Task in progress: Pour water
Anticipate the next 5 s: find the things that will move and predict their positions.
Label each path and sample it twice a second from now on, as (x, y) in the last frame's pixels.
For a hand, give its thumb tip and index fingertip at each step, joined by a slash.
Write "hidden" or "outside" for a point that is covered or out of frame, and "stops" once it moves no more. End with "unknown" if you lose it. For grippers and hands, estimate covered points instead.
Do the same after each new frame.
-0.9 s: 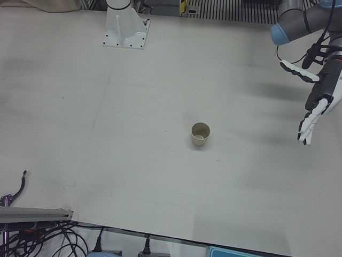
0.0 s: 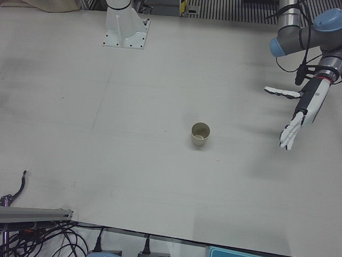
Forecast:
beige cup: (200, 134) (200, 134) (200, 134) (200, 134) (200, 134) (200, 134) (200, 134) (199, 132) (194, 128) (188, 124) (187, 122)
white five-fingered robot hand: (265, 89)/(281, 140) (247, 100)/(257, 146) (229, 111)/(232, 152) (215, 112)/(214, 153) (208, 114)/(204, 153) (201, 116)/(195, 154) (195, 118)/(188, 151) (191, 120)/(190, 140) (187, 118)/(186, 134) (182, 114)/(179, 130) (181, 112)/(178, 128)

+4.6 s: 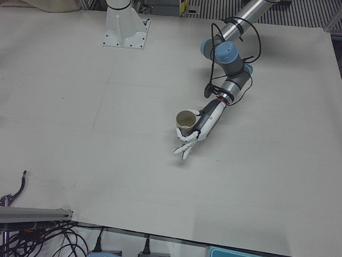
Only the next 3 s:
beige cup: (186, 123) (187, 121) (187, 120) (189, 119) (192, 118) (195, 117) (177, 116)
white five-fingered robot hand: (181, 113)/(177, 129) (181, 112)/(178, 128) (181, 111)/(178, 127) (182, 110)/(181, 126) (185, 110)/(184, 126) (188, 109)/(187, 125) (170, 107)/(168, 123)

